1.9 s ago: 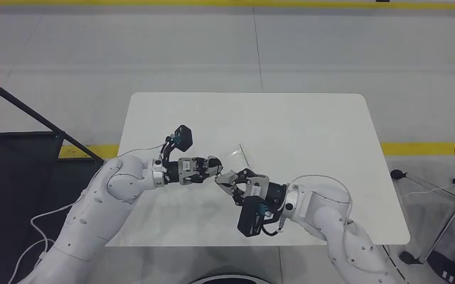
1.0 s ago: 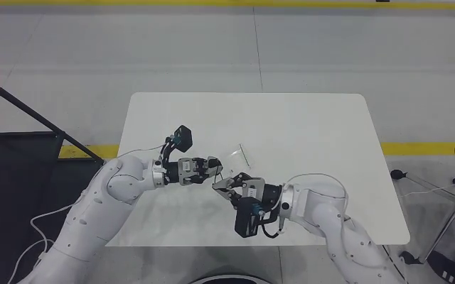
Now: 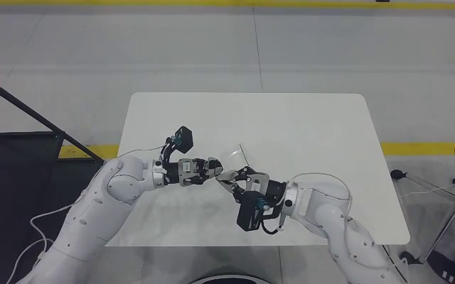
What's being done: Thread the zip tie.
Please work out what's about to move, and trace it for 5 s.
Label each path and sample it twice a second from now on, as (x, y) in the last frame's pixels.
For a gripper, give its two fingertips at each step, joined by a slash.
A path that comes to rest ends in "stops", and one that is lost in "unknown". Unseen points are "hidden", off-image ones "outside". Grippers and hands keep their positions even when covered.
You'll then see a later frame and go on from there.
robot's right gripper: (215, 178)/(215, 177) (223, 165)/(223, 164) (226, 164)/(226, 163) (221, 172)/(221, 171) (221, 172)/(221, 172) (217, 178)/(217, 177) (213, 186)/(213, 186) (211, 189)/(211, 189) (210, 192)/(210, 192) stops

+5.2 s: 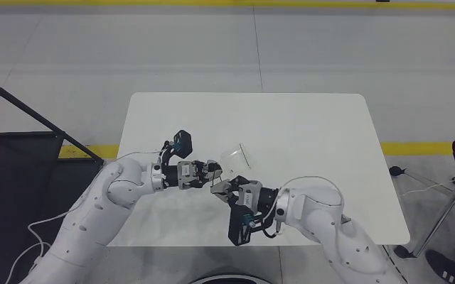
black zip tie: (216, 177) (219, 177) (221, 176) (223, 175) (224, 174) (224, 172) (224, 172) (224, 170) (223, 168) (220, 169) (216, 171)
robot's right gripper: (210, 189)/(210, 188) (217, 179)/(217, 179) (222, 175)/(222, 175) (224, 173)/(225, 173) (224, 171)/(224, 171) (224, 171)/(224, 171) (224, 171)/(224, 171) (223, 170)/(223, 170) (220, 173)/(220, 172) (213, 185)/(213, 185) (209, 188)/(209, 188)

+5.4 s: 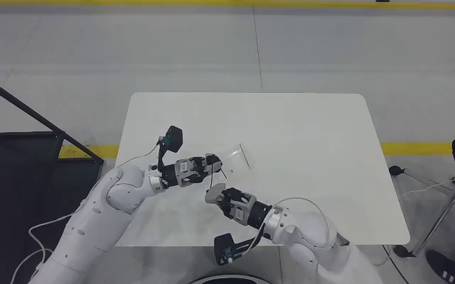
black zip tie: (214, 172) (217, 170) (218, 172) (216, 179) (215, 185) (217, 184) (218, 183) stops
robot's left gripper: (223, 162)/(223, 162) (224, 164)/(224, 164) (222, 164)/(222, 165) (222, 168)/(223, 168) (224, 169)/(225, 170) (225, 171)/(225, 171) (225, 172)/(225, 172) (225, 172)/(225, 172) (225, 172)/(225, 173) (226, 174)/(226, 174) (227, 177)/(227, 177)
robot's right gripper: (206, 193)/(206, 192) (207, 190)/(207, 190) (215, 199)/(216, 199) (222, 205)/(222, 205) (213, 208)/(213, 208) (215, 206)/(215, 205) (216, 204)/(216, 204) (217, 203)/(217, 203) (217, 202)/(217, 202) (218, 196)/(218, 196) (220, 190)/(220, 190)

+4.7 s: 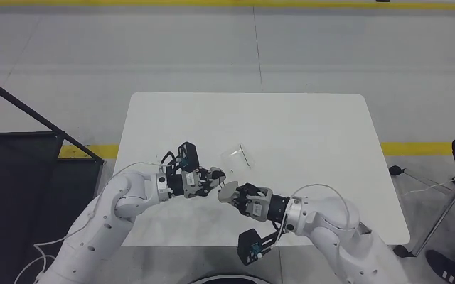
black zip tie: (220, 183) (223, 182) (226, 181) (227, 180) (225, 181) (221, 182) (220, 183) (220, 182) (216, 174) (209, 164) (207, 165)
robot's left gripper: (226, 176)/(226, 176) (227, 177)/(227, 178) (228, 180)/(228, 181) (228, 183)/(228, 184) (227, 180)/(227, 180) (226, 177)/(226, 177) (226, 176)/(226, 176) (226, 178)/(226, 179) (222, 169)/(223, 170) (215, 159)/(215, 159) (214, 158)/(215, 158)
robot's right gripper: (218, 193)/(218, 192) (221, 188)/(221, 188) (226, 183)/(226, 182) (225, 187)/(225, 186) (221, 195)/(221, 195) (218, 202)/(218, 202) (216, 204)/(216, 204) (216, 200)/(216, 200) (218, 206)/(216, 185) (229, 218)/(248, 161) (226, 206)/(242, 153)

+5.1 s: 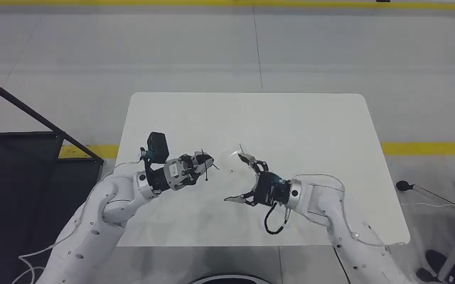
black zip tie: (207, 165) (207, 165) (207, 165) (207, 165) (207, 165) (209, 165) (215, 166) (218, 171) (216, 179) stops
robot's left gripper: (214, 158)/(214, 158) (214, 158)/(214, 159) (214, 158)/(214, 159) (214, 158)/(214, 159) (214, 158)/(214, 159) (212, 154)/(216, 163) (212, 152)/(217, 165) (204, 143)/(217, 174) (189, 134)/(199, 164) (196, 140)/(199, 165) (207, 151)/(200, 163)
robot's right gripper: (225, 202)/(241, 152) (223, 196)/(239, 151) (216, 176)/(221, 160) (214, 175)/(218, 162) (215, 169)/(215, 168) (216, 167)/(216, 166) (221, 163)/(221, 163) (225, 171)/(225, 171) (222, 178)/(222, 177) (223, 180)/(223, 180) (221, 182)/(221, 182)

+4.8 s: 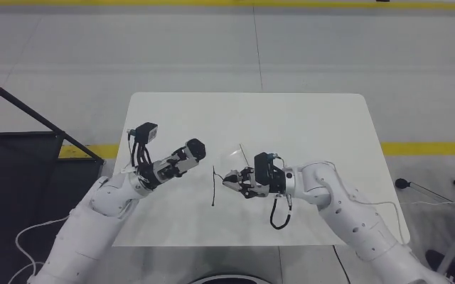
black zip tie: (215, 183) (212, 180) (211, 181) (211, 174) (211, 167) (220, 169) (234, 183) (217, 191) (213, 186) (211, 179) (209, 172)
robot's left gripper: (202, 144)/(194, 163) (210, 155)/(206, 163) (212, 158)/(209, 163) (212, 160)/(211, 161) (208, 154)/(208, 154) (205, 147)/(205, 148) (204, 147)/(204, 147) (208, 157)/(201, 163) (212, 161)/(206, 166) (211, 163)/(210, 164) (203, 151)/(203, 151)
robot's right gripper: (222, 182)/(222, 182) (220, 181)/(220, 181) (219, 182)/(219, 182) (219, 182)/(219, 182) (221, 178)/(221, 178) (228, 179)/(228, 179) (233, 184)/(233, 184) (221, 189)/(221, 189) (218, 187)/(218, 186) (218, 186)/(218, 185) (221, 180)/(221, 180)

